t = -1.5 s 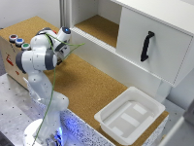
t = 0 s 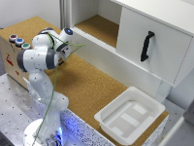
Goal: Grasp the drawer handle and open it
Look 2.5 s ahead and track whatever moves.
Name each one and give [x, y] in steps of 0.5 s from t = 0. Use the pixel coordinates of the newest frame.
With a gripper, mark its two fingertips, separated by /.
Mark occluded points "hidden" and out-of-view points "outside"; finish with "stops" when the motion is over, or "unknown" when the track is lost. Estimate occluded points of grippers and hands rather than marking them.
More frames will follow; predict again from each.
wooden drawer with black handle: [40, 50] [43, 52] [45, 55] [48, 57] [52, 61] [53, 62]
gripper: [58, 55]/[56, 53] [61, 57]/[59, 55] [65, 60]/[63, 58] [69, 62]/[67, 60] [74, 66]/[72, 63] [78, 67]/[76, 65]

